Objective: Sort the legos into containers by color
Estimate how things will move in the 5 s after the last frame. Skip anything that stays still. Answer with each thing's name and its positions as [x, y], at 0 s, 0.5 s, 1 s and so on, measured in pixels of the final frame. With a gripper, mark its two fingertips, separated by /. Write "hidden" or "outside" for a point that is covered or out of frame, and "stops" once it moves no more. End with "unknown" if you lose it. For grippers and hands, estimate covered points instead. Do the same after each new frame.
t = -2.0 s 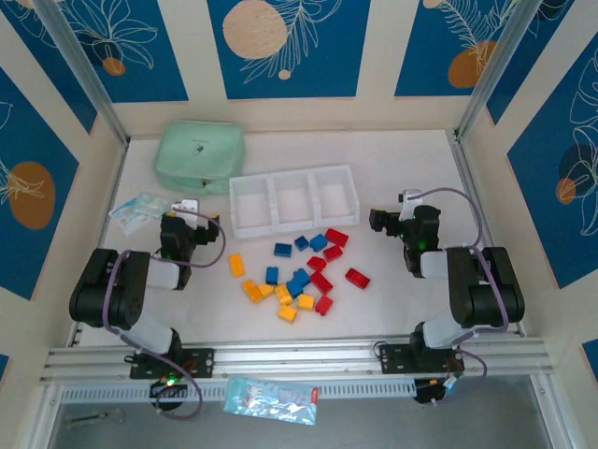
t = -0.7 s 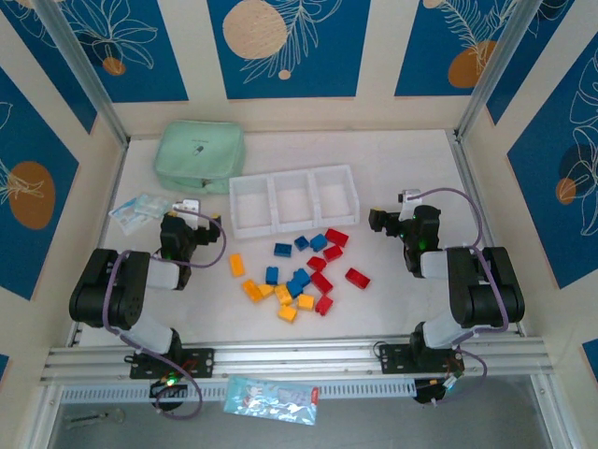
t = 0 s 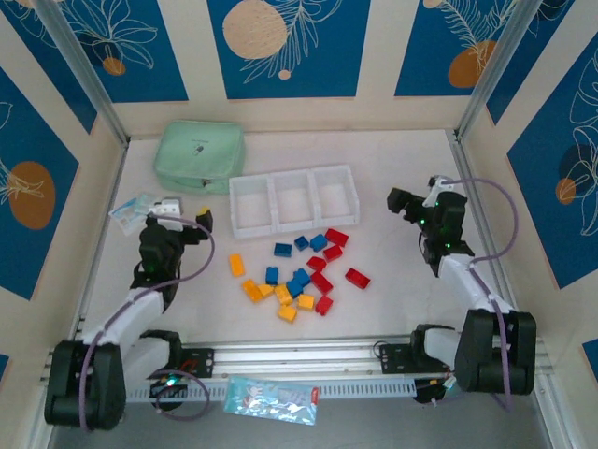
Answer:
long yellow lego brick: [236, 265] [236, 265] [236, 265] [236, 265] [236, 265] [236, 265] hidden hidden hidden [251, 204] [249, 205]
robot's left gripper: [168, 208]/[202, 208] [170, 224]/[200, 215] [198, 255]/[226, 244] [214, 271]/[244, 268] [223, 268]/[246, 268] [227, 268]/[243, 268] [230, 269]/[239, 269] [232, 228]/[241, 227] [244, 198]/[254, 198] [244, 197]/[260, 197] [229, 234]/[247, 230]
robot's right gripper: [398, 192]/[427, 200] [384, 208]/[407, 223] [330, 239]/[357, 242] [302, 264]/[329, 260] [294, 260]/[322, 256] [294, 260]/[322, 256] [294, 259]/[322, 255] [301, 240]/[329, 240] [304, 226]/[332, 227] [304, 220]/[331, 221] [294, 246]/[322, 241]

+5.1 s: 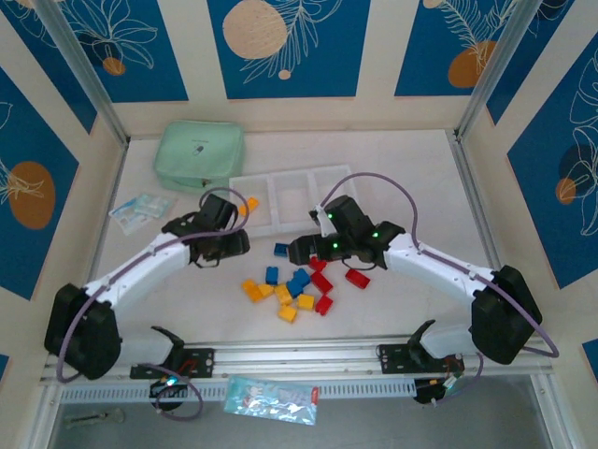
long yellow lego brick: [252, 290] [252, 290] [252, 290] [244, 294] [241, 276] [247, 226] [253, 195] [259, 200] stops
robot's left gripper: [223, 249]/[243, 245] [228, 286]/[252, 279] [237, 287]/[259, 282] [233, 295]/[250, 291] [239, 287]/[248, 286] [242, 222]/[251, 221] [250, 190]/[259, 190] [245, 189]/[261, 189] [244, 219]/[262, 218] [247, 277]/[268, 279] [251, 293]/[272, 297]
robot's right gripper: [293, 254]/[320, 248] [285, 266]/[312, 260] [288, 266]/[315, 261] [287, 264]/[314, 259] [289, 262]/[316, 258] [304, 239]/[331, 240] [309, 231]/[336, 234] [309, 230]/[337, 232] [304, 246]/[332, 244] [298, 275]/[326, 272] [301, 273]/[329, 270]

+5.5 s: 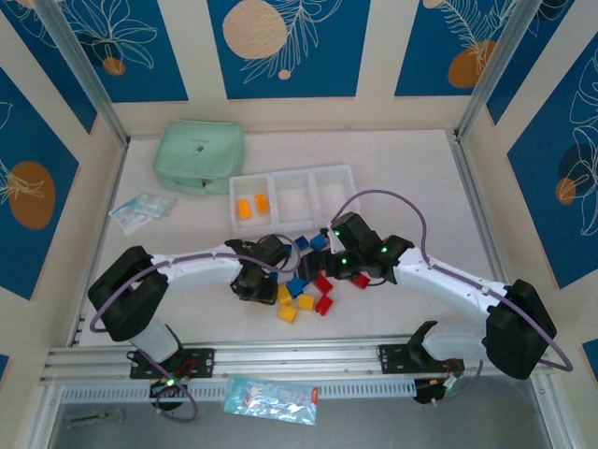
robot's left gripper: [257, 298]/[269, 301] [252, 287]/[262, 288] [247, 224]/[257, 224] [248, 200]/[257, 199] [244, 198]/[261, 197] [243, 206]/[260, 204] [245, 257]/[264, 258] [256, 283]/[277, 284] [261, 297]/[284, 297] [270, 295]/[293, 294] [265, 295]/[283, 295]
robot's right gripper: [302, 271]/[331, 270] [308, 258]/[336, 258] [303, 240]/[331, 240] [303, 231]/[330, 233] [303, 230]/[330, 233] [304, 234]/[331, 236] [307, 262]/[336, 260] [315, 280]/[344, 279] [319, 277]/[348, 276] [324, 274]/[353, 275] [325, 272]/[353, 274]

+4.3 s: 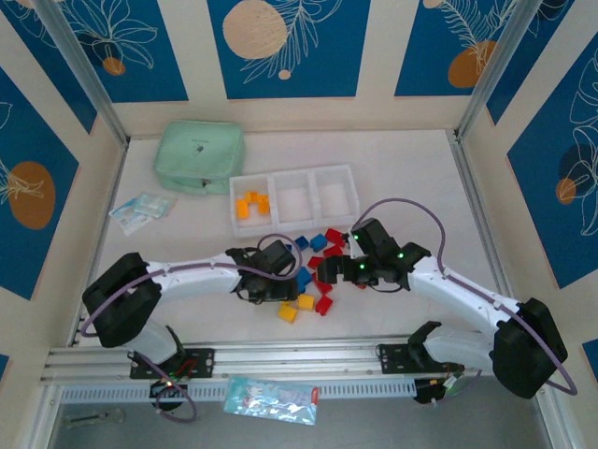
yellow lego brick: [283, 295] [283, 295] [273, 296] [268, 296] [267, 297] hidden hidden hidden hidden hidden [243, 196]
robot's left gripper: [267, 296]/[291, 295] [268, 294]/[290, 294] [266, 295]/[278, 295] [254, 278]/[267, 278] [257, 288]/[276, 289] [261, 300]/[275, 300] [256, 289]/[266, 290] [246, 216]/[255, 215] [246, 194]/[261, 193] [242, 193]/[262, 192] [253, 260]/[274, 261]
robot's right gripper: [322, 275]/[351, 275] [325, 273]/[353, 275] [324, 272]/[351, 274] [319, 265]/[347, 265] [314, 261]/[342, 260] [316, 264]/[344, 263] [314, 265]/[342, 263] [307, 252]/[335, 250] [308, 246]/[336, 245] [314, 241]/[343, 241] [314, 268]/[342, 266]

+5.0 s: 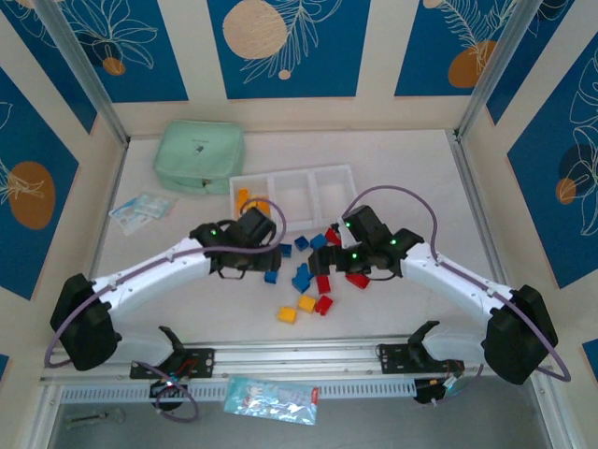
square yellow lego brick: [287, 314] hidden hidden hidden hidden hidden hidden hidden [258, 201] stops
robot's left gripper: [253, 259]/[274, 260] [268, 307]/[293, 309] [272, 314]/[296, 319] [277, 315]/[292, 318] [258, 284]/[273, 285] [243, 218]/[257, 217] [244, 197]/[262, 197] [244, 207]/[266, 207] [271, 274]/[296, 280] [286, 300]/[310, 308] [295, 301]/[318, 308]
robot's right gripper: [314, 267]/[342, 266] [319, 283]/[348, 284] [324, 280]/[353, 283] [323, 278]/[351, 281] [309, 275]/[338, 274] [296, 261]/[324, 259] [294, 253]/[323, 252] [309, 247]/[337, 248] [333, 270]/[361, 275] [338, 275]/[365, 282] [338, 274]/[366, 281]

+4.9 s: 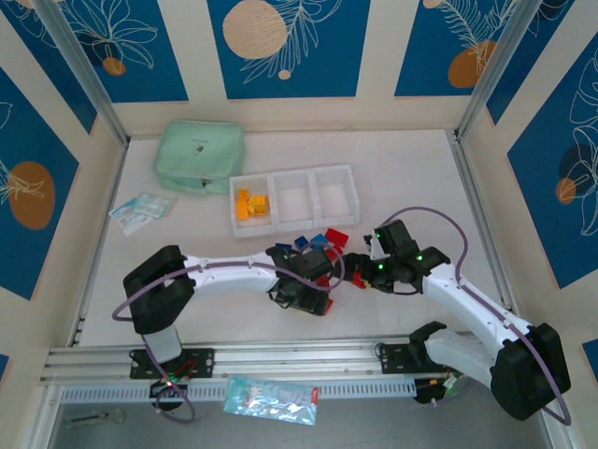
robot's left gripper: [294, 301]/[317, 309] [290, 301]/[310, 308] [288, 300]/[308, 308] [290, 298]/[305, 305] [255, 250]/[272, 253] [241, 202]/[258, 202] [234, 189]/[257, 189] [233, 229]/[259, 229] [237, 273]/[269, 274] [245, 279]/[275, 277] [245, 280]/[275, 277]
robot's right gripper: [338, 274]/[366, 281] [338, 274]/[365, 282] [337, 273]/[364, 281] [336, 273]/[363, 281] [313, 264]/[341, 265] [301, 246]/[330, 246] [303, 247]/[332, 245] [310, 267]/[341, 263] [319, 296]/[347, 290] [318, 305]/[340, 297] [320, 304]/[335, 296]

